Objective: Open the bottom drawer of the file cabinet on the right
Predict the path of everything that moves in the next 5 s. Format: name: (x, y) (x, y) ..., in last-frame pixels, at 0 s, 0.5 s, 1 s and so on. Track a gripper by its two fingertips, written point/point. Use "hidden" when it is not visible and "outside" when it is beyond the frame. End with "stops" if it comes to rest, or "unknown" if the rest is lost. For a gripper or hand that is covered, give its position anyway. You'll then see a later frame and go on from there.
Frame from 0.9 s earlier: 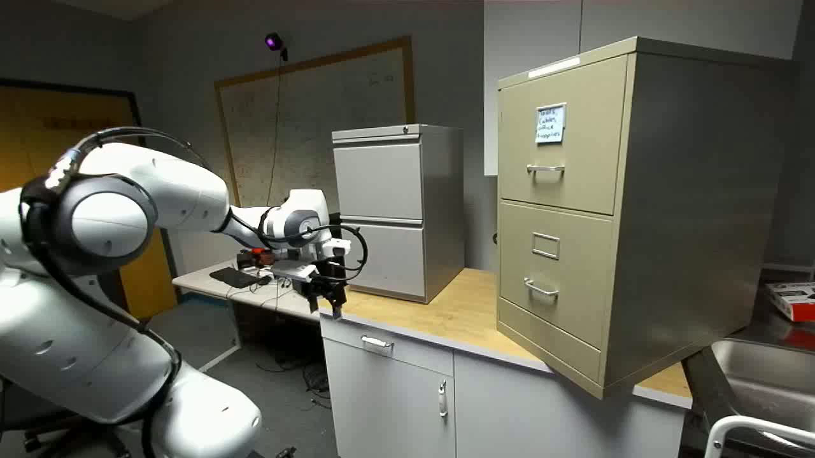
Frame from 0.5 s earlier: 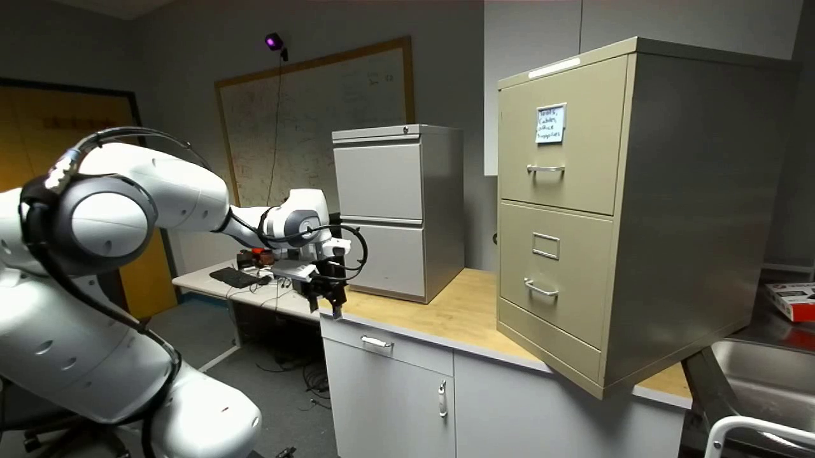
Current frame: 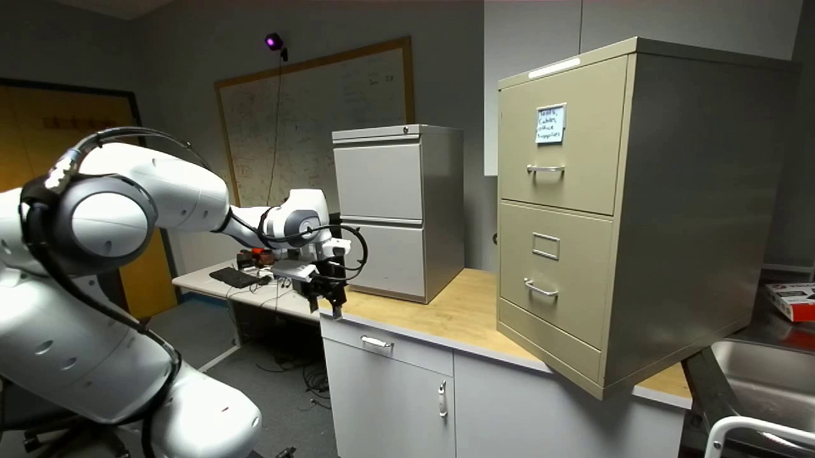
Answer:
gripper: (337, 316)/(316, 309) (341, 316)/(320, 310) (368, 314)/(349, 304) (405, 314)/(389, 296) (438, 312)/(426, 284) (458, 301)/(450, 269) (472, 295)/(466, 262) (469, 301)/(464, 267) (490, 319)/(490, 284) (519, 303)/(520, 268) (525, 288)/(526, 257)

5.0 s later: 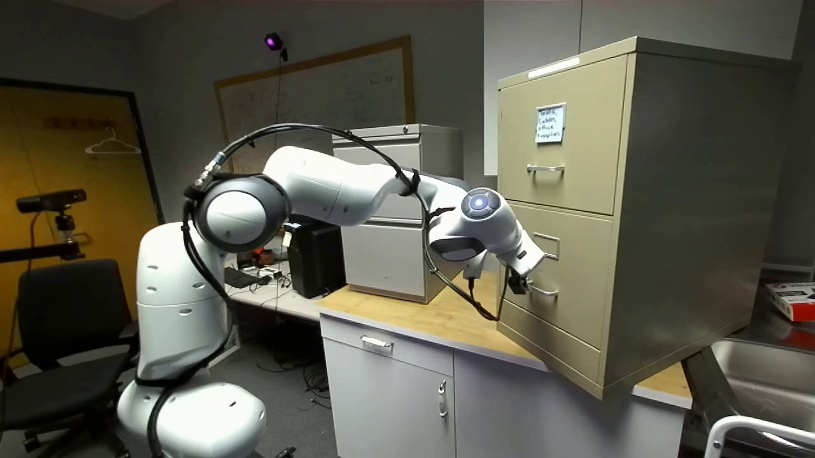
beige file cabinet drawer: (554, 274) (554, 274) (554, 274) (554, 274) (553, 274) (545, 280) (538, 285) (525, 293) (511, 300) (504, 303) (504, 303)
gripper: (525, 288)/(526, 257) (531, 307)/(532, 278) (536, 319)/(537, 292) (537, 302)/(537, 291) (537, 297)/(537, 291) (524, 298)/(525, 295) (503, 304)/(503, 301) (475, 313)/(476, 309) (446, 322)/(447, 318) (433, 338)/(436, 322) (436, 362)/(449, 325)

